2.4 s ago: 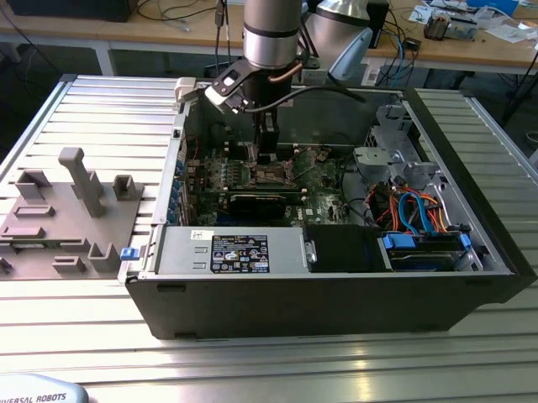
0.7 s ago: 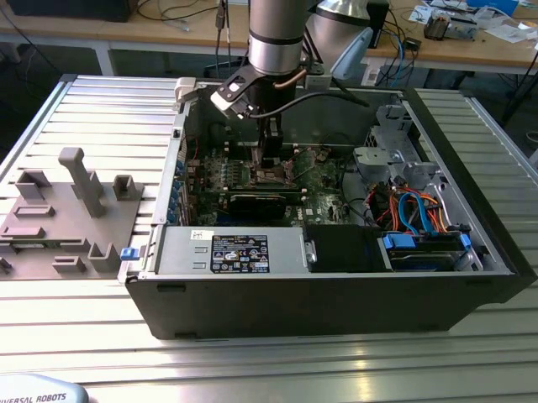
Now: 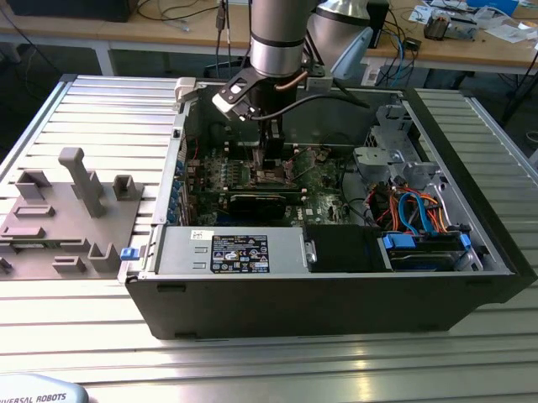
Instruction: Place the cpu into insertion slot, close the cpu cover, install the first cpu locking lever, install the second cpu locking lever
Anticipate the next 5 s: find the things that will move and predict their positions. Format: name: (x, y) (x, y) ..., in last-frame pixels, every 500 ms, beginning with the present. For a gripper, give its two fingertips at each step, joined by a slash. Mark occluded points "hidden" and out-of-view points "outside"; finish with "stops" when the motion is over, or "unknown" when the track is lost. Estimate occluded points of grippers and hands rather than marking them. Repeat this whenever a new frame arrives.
silver cpu chip: (268, 158) (269, 159) (269, 160) (269, 161) (269, 162) (269, 163) (270, 164) (270, 166) (271, 169) stops
gripper: (268, 167)/(265, 152) (268, 167)/(266, 152) (269, 168)/(266, 153) (269, 169)/(266, 154) (269, 170)/(266, 155) (269, 171)/(267, 156) (270, 172)/(267, 157) (271, 174)/(269, 159) (271, 177)/(269, 162) stops

